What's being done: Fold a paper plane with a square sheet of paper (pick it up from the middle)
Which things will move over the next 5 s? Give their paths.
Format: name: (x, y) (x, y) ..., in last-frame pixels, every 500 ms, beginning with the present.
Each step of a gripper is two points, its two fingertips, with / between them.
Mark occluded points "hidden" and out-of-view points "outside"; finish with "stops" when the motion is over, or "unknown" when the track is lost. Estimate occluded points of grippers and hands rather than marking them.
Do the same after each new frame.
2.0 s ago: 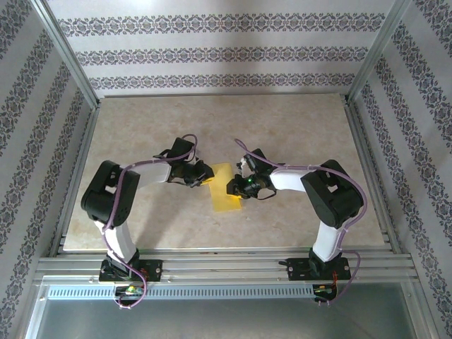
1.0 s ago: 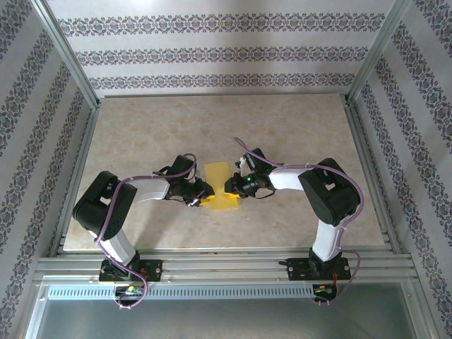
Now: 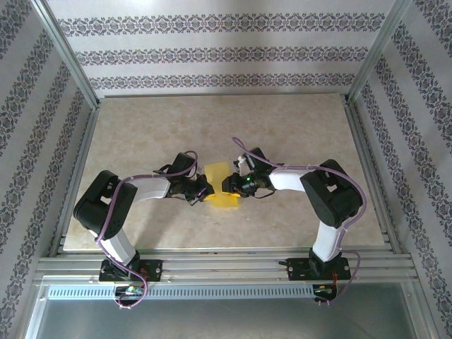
robot's left gripper: (214, 195)/(215, 195) (214, 193)/(214, 193) (214, 192)/(215, 192) (215, 192)/(215, 192) (196, 178)/(201, 172) (213, 172)/(217, 169) (214, 179)/(215, 178) stops
robot's right gripper: (222, 190)/(229, 193) (219, 195)/(230, 186) (214, 209)/(222, 194) (218, 200)/(220, 196) (220, 197)/(220, 196) (215, 199)/(216, 198) (214, 197)/(215, 197) (217, 194)/(218, 193) (219, 192)/(220, 192) stops

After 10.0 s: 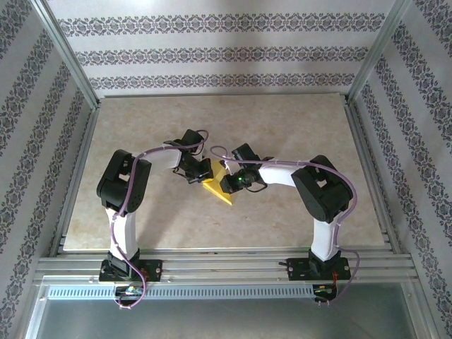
robot's right gripper: (222, 189)/(223, 188) (222, 189)/(223, 188) (221, 189)/(223, 188) (221, 188)/(222, 188) (220, 188)/(222, 188) (220, 188)/(222, 188) (224, 174)/(230, 173) (218, 194)/(219, 193) (218, 196)/(219, 196) stops

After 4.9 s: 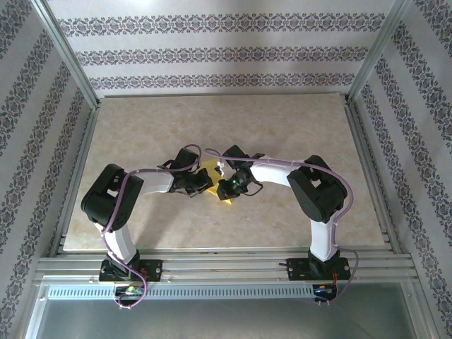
robot's left gripper: (211, 187)/(212, 187) (211, 187)/(212, 187) (212, 187)/(212, 187) (212, 187)/(212, 187) (209, 185)/(212, 184) (217, 192)/(218, 192) (218, 194)/(218, 193) (210, 189)/(210, 189) (199, 187)/(199, 187) (186, 177)/(189, 175) (189, 186)/(197, 180)
robot's right gripper: (220, 198)/(222, 198) (226, 202)/(227, 202) (229, 198)/(230, 198) (223, 200)/(224, 199) (223, 200)/(224, 200) (224, 200)/(224, 200) (224, 200)/(224, 200) (223, 198)/(224, 198) (223, 198)/(223, 198) (221, 197)/(223, 197) (213, 181)/(221, 177)

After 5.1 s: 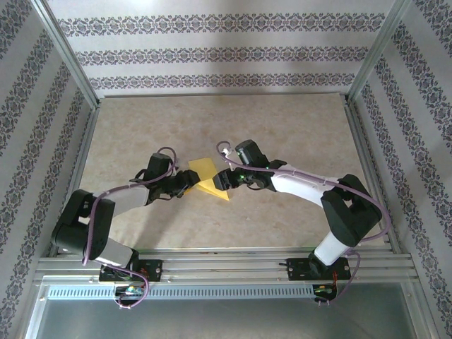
robot's left gripper: (193, 187)/(200, 181) (202, 185)/(206, 181) (205, 182)/(206, 181) (208, 175)/(208, 175) (207, 178)/(207, 178) (206, 179)/(206, 179) (206, 179)/(207, 178) (196, 178)/(205, 171) (185, 185)/(191, 180) (194, 187)/(198, 184) (198, 190)/(205, 184)
robot's right gripper: (214, 182)/(223, 178) (217, 178)/(227, 174) (218, 179)/(231, 173) (216, 193)/(225, 183) (217, 194)/(224, 184) (214, 189)/(219, 182) (216, 187)/(218, 184) (215, 189)/(216, 186) (213, 192)/(215, 190) stops

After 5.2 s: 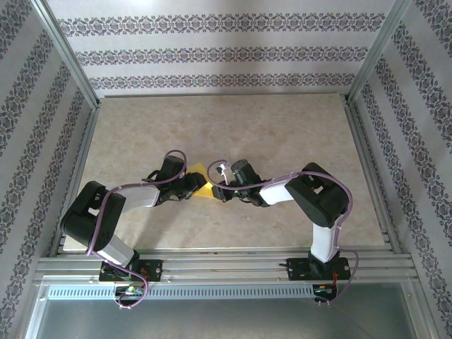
robot's right gripper: (212, 191)/(214, 189) (211, 191)/(214, 189) (211, 191)/(216, 189) (215, 184)/(221, 182) (213, 190)/(218, 188) (213, 191)/(215, 190) stops

